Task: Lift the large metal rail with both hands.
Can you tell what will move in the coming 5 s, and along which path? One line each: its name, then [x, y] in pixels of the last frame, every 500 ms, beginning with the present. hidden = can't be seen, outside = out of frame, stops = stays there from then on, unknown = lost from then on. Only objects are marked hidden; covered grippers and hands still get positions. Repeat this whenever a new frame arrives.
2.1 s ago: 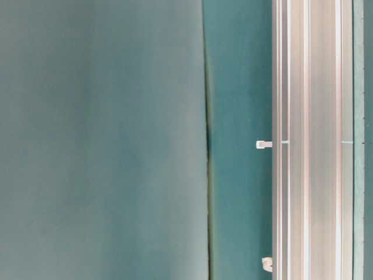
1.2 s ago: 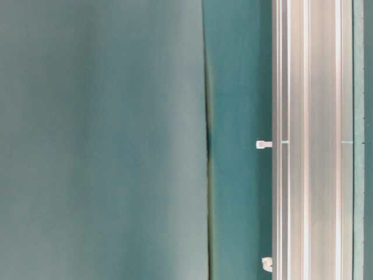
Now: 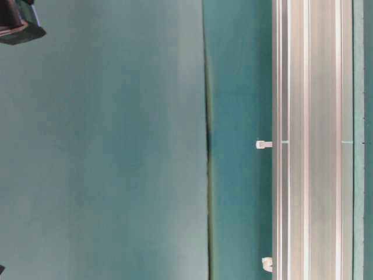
large metal rail: [312, 141] [312, 141] [312, 141] [312, 141] [312, 141] [312, 141] [309, 140] [283, 137] [207, 138] [116, 139] [24, 139]

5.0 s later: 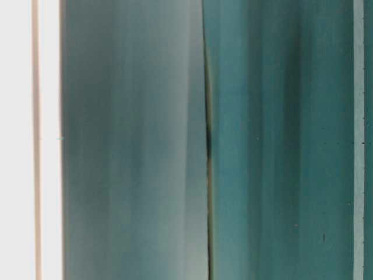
large metal rail: [23, 139] hidden hidden hidden hidden [49, 138] [140, 141] [200, 141] [259, 142] [290, 142] [301, 142]

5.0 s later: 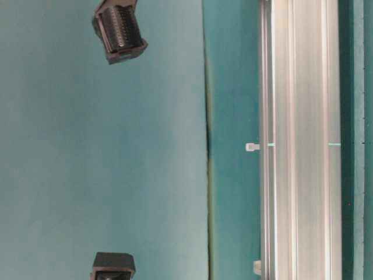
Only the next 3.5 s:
large metal rail: [301, 142] [306, 141] [311, 141] stops

